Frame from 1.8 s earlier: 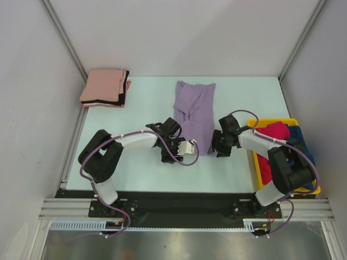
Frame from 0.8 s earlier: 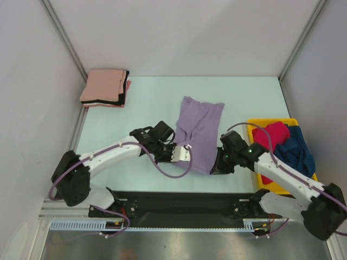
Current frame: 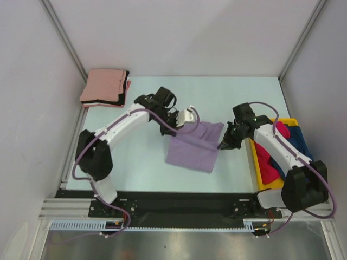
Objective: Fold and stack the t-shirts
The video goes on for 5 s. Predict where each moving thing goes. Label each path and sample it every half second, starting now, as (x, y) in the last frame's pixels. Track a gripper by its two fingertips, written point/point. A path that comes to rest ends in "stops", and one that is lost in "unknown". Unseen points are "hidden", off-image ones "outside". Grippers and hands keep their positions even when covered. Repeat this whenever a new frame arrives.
purple t-shirt: (195, 146) (196, 140) (197, 138) (197, 138) (198, 135) (198, 135) (198, 135) (190, 129) (162, 109) (138, 90) (124, 82)
robot's left gripper: (175, 135)/(175, 135) (181, 118)/(181, 118) (175, 100)/(180, 107) (178, 110)/(185, 115) (178, 108)/(185, 112) (170, 113)/(181, 117) (180, 124)/(186, 125) (181, 121)/(181, 121) (144, 83)/(144, 83) (125, 75)/(125, 75) (119, 66)/(119, 66)
robot's right gripper: (220, 148)/(220, 148) (221, 131)/(221, 131) (229, 120)/(235, 123) (221, 128)/(224, 130) (219, 122)/(223, 124) (222, 117)/(230, 120) (227, 121)/(236, 125) (235, 118)/(243, 122) (237, 115)/(246, 119) (239, 116)/(248, 119) (240, 117)/(249, 121)

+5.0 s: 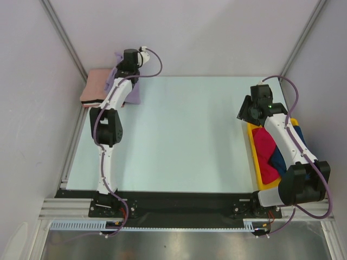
purple t-shirt: (124, 82) (112, 75) (104, 74) (98, 77) (98, 84) stops
robot's left gripper: (119, 66)/(119, 66) (106, 59)/(106, 59) (95, 56)/(95, 56) (86, 58)/(90, 63) (83, 54)/(92, 64) (106, 70)/(117, 78) (114, 87)/(122, 93) (115, 89)/(118, 91) (115, 91)/(115, 91) (110, 92)/(115, 98) (125, 95)/(137, 106)
robot's right gripper: (240, 117)/(249, 121) (240, 118)/(250, 121) (241, 117)/(250, 121) (241, 113)/(250, 117) (236, 113)/(246, 116) (234, 120)/(243, 123) (235, 122)/(244, 125) (234, 122)/(243, 124) (234, 120)/(243, 123) stops

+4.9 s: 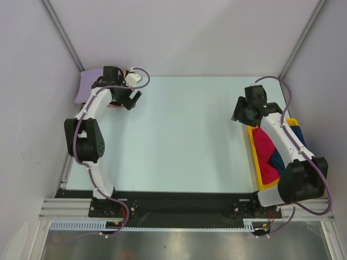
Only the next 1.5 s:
robot's left gripper: (123, 95)/(135, 106) (129, 122)/(141, 134) (119, 144)/(131, 157) (120, 143)/(133, 156)
robot's right gripper: (234, 119)/(245, 122) (234, 124)/(248, 130) (234, 131)/(250, 136) (231, 132)/(246, 137)

